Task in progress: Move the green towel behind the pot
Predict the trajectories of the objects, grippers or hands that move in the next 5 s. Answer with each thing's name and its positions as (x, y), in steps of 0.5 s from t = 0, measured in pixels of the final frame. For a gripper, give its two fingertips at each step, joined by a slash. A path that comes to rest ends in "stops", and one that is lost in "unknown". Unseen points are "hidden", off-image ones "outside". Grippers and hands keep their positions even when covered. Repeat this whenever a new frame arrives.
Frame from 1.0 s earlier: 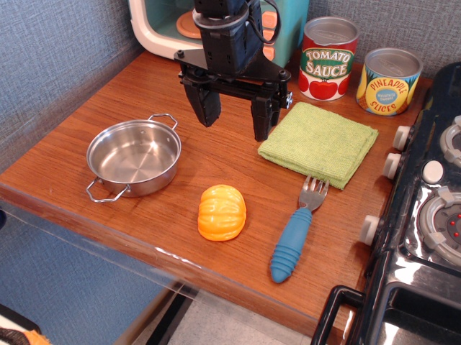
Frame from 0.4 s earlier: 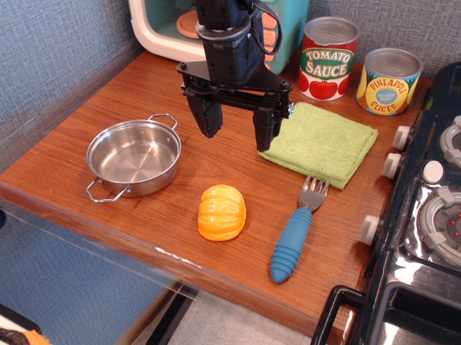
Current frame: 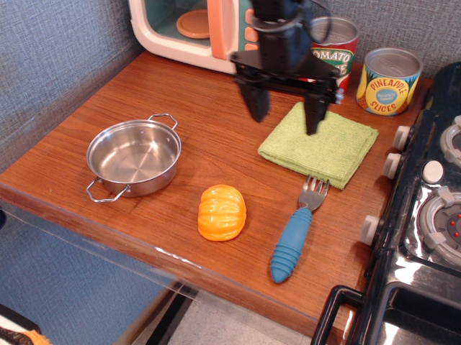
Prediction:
green towel: (319, 143) (319, 143) (319, 143) (319, 143) (318, 142) (318, 142) (317, 142) (288, 132) (223, 115) (172, 101) (165, 100)
black robot gripper: (259, 121)/(311, 134) (286, 120)/(335, 137) (288, 127)/(336, 144) (283, 132)/(330, 146) (283, 135)/(327, 149) (282, 136)/(326, 149) (282, 134)/(325, 149) (255, 126)/(295, 139) (192, 111)/(230, 121) (142, 98)/(180, 105) (150, 79)/(190, 85)

